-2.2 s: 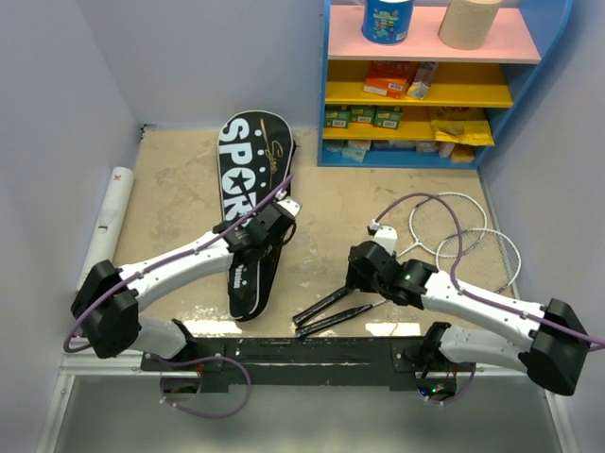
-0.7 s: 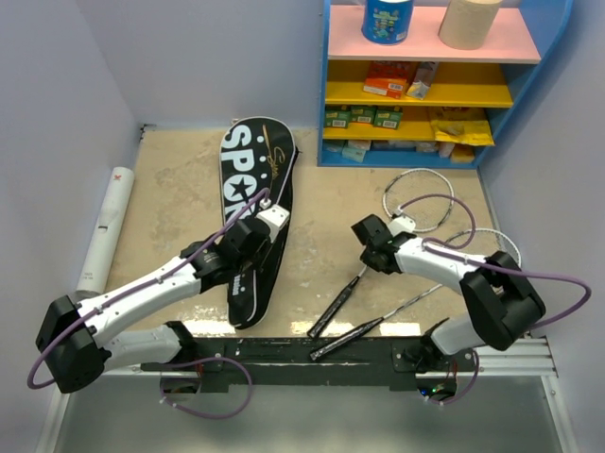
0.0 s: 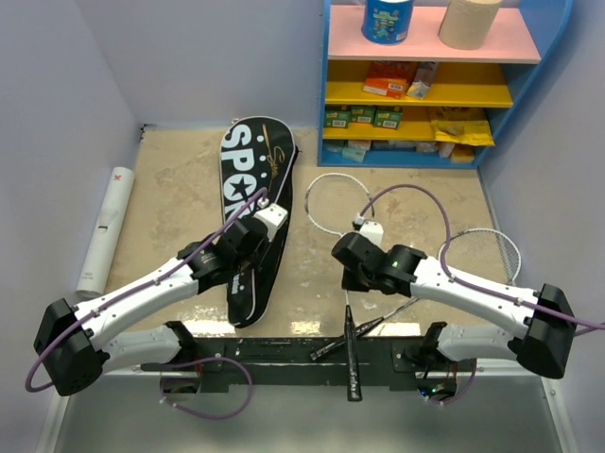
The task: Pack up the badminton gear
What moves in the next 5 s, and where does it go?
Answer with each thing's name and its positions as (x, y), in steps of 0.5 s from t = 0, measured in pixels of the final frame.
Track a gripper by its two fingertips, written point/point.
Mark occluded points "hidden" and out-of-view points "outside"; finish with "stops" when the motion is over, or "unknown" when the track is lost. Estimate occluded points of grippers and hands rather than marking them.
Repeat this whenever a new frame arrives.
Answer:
black SPORT racket bag: (257, 213) (256, 211) (258, 213) (257, 213) (259, 214) (260, 215) (259, 215) (259, 214) (254, 212) (242, 212) (242, 217)
white badminton racket, black handle: (344, 277) (331, 296) (308, 283) (288, 246) (283, 231) (283, 229) (280, 229) (275, 223) (270, 210) (258, 204) (257, 206)
robot's right gripper: (347, 281)/(347, 281) (332, 299)/(332, 299) (309, 288)/(309, 288) (293, 248)/(293, 248) (275, 241)/(280, 240) (285, 260)/(302, 257) (291, 303)/(310, 297) (293, 301)/(300, 300) (289, 268)/(297, 267) (279, 264)/(285, 263) (281, 262)/(288, 261)

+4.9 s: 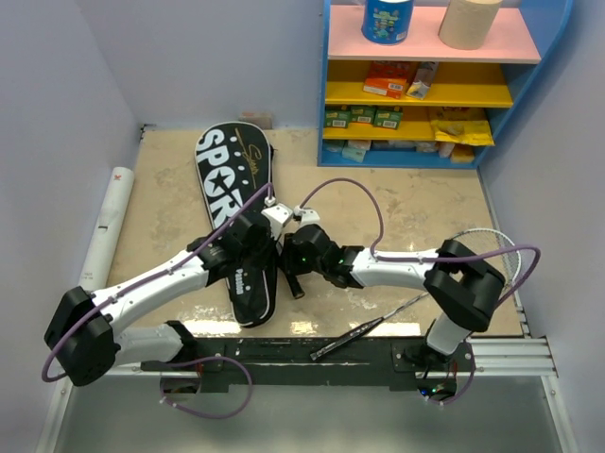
black SPORT racket bag: (240, 215) (259, 227) (276, 236) (276, 234) (276, 234) (276, 234) (275, 234) stops
white badminton racket, black handle: (255, 205) (276, 218) (293, 228) (293, 231) (293, 231) (293, 231) (291, 231) (285, 230) (282, 230) stops
robot's left gripper: (268, 251)/(268, 251) (294, 268)/(294, 268) (297, 278)/(306, 290) (274, 252)/(294, 264) (240, 269)/(256, 269) (244, 281)/(251, 280) (245, 283)/(250, 282) (247, 283)/(251, 282) (250, 283)/(253, 283) (253, 284)/(255, 283) (255, 283)/(257, 283)
robot's right gripper: (279, 262)/(286, 261) (305, 277)/(312, 276) (314, 287)/(321, 287) (298, 293)/(317, 292) (303, 291)/(322, 290) (312, 303)/(330, 301) (307, 305)/(311, 304) (296, 304)/(301, 304) (298, 303)/(302, 302) (292, 305)/(296, 305) (279, 308)/(283, 308)

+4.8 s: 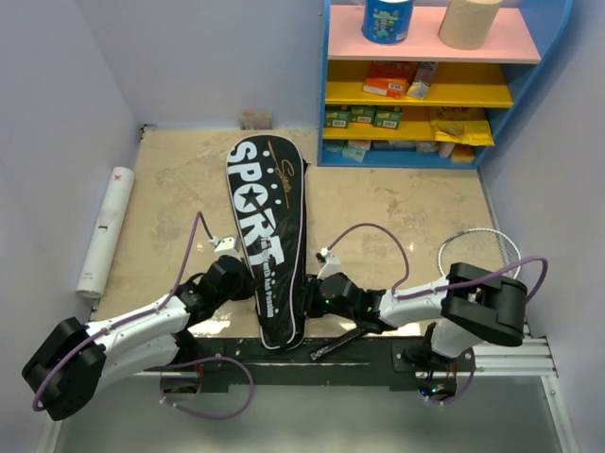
black SPORT racket bag: (270, 232) (274, 232) (276, 234) (278, 236) (278, 236) (277, 236) (275, 236) (272, 236) (273, 238) (272, 243) (276, 245)
white badminton racket, black handle: (278, 231) (278, 233) (277, 236) (278, 238) (278, 238) (277, 238) (275, 238) (272, 238) (273, 240) (272, 245) (276, 247)
robot's left gripper: (255, 283)/(257, 283) (255, 284)/(257, 284) (250, 283)/(254, 283) (248, 270)/(257, 270) (289, 241)/(306, 247) (296, 252)/(314, 263) (286, 259)/(302, 271) (286, 270)/(288, 271) (284, 267)/(285, 267) (281, 271)/(282, 271) (285, 272)/(285, 272)
robot's right gripper: (285, 306)/(289, 305) (268, 313)/(273, 312) (270, 311)/(284, 309) (316, 302)/(340, 304) (349, 296)/(375, 305) (357, 299)/(383, 310) (360, 302)/(385, 313) (359, 303)/(384, 314) (364, 304)/(388, 316) (367, 313)/(388, 327) (362, 321)/(377, 331)

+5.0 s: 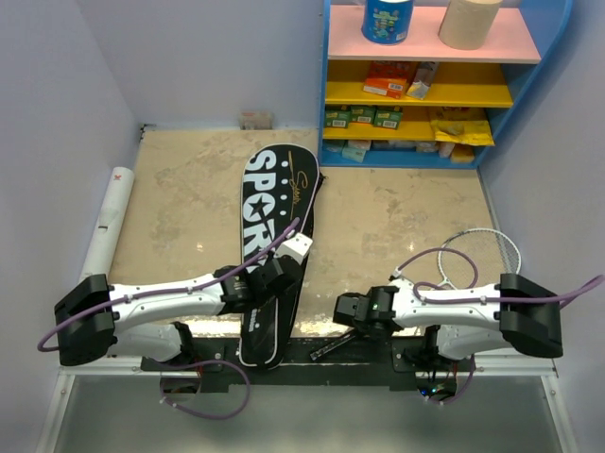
white badminton racket, black handle: (423, 294) (381, 274) (349, 284) (343, 292) (343, 292) (343, 292) (344, 300) (332, 312) (322, 322) (327, 311) (314, 286)
robot's left gripper: (285, 272)/(285, 273) (284, 273)/(285, 273) (282, 273)/(283, 273) (282, 273)/(282, 274) (281, 274)/(282, 274) (281, 274)/(282, 275) (282, 270)/(283, 270) (290, 262)/(290, 262) (293, 262)/(294, 262) (288, 271)/(289, 272) (289, 280)/(290, 281)
robot's right gripper: (362, 321)/(377, 331) (344, 306)/(347, 309) (322, 336)/(328, 338) (311, 335)/(335, 342) (339, 287)/(359, 296) (348, 279)/(350, 280) (354, 287)/(355, 287) (341, 310)/(341, 310) (319, 305)/(319, 305) (321, 290)/(321, 290) (306, 269)/(306, 269)

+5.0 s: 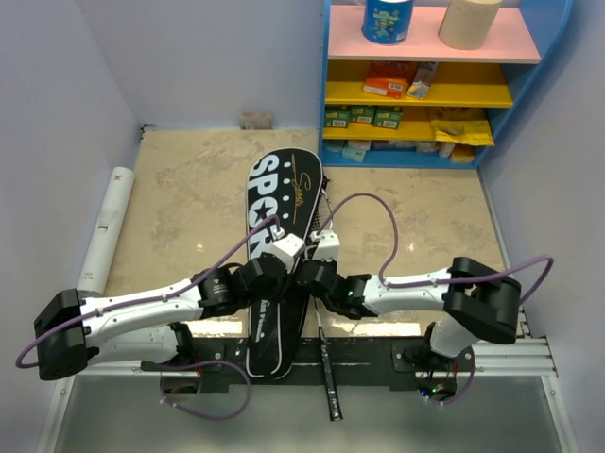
white badminton racket, black handle: (315, 287) (306, 274) (306, 274) (306, 274) (297, 268) (298, 253) (290, 246) (291, 252) (291, 253) (290, 254) (285, 255)
robot's right gripper: (308, 270)/(308, 270) (296, 256)/(301, 255) (300, 269)/(322, 268) (307, 335)/(330, 327) (304, 337)/(310, 335) (307, 303)/(315, 302) (300, 297)/(307, 296) (298, 290)/(320, 287) (314, 315)/(323, 313) (300, 331)/(308, 329) (285, 334)/(290, 333)

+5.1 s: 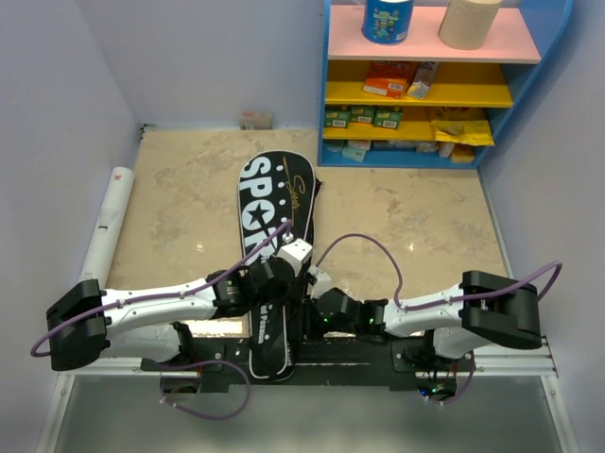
black SPORT racket bag: (275, 255) (278, 255) (281, 256) (282, 257) (282, 257) (281, 256) (290, 261) (315, 274) (331, 262) (331, 234) (331, 229)
robot's left gripper: (293, 282)/(293, 283) (292, 282)/(293, 282) (295, 283)/(295, 284) (297, 282)/(320, 303) (295, 292)/(317, 314) (298, 291)/(319, 313) (289, 289)/(311, 310) (285, 289)/(308, 310) (295, 290)/(319, 312) (291, 296)/(317, 317) (279, 274)/(308, 287)
robot's right gripper: (282, 333)/(287, 332) (271, 333)/(277, 332) (291, 322)/(308, 320) (326, 289)/(352, 293) (331, 225)/(352, 234) (311, 203)/(328, 210) (315, 201)/(315, 201) (366, 227)/(366, 227) (385, 230)/(385, 230) (389, 226)/(389, 226) (386, 230)/(387, 232)

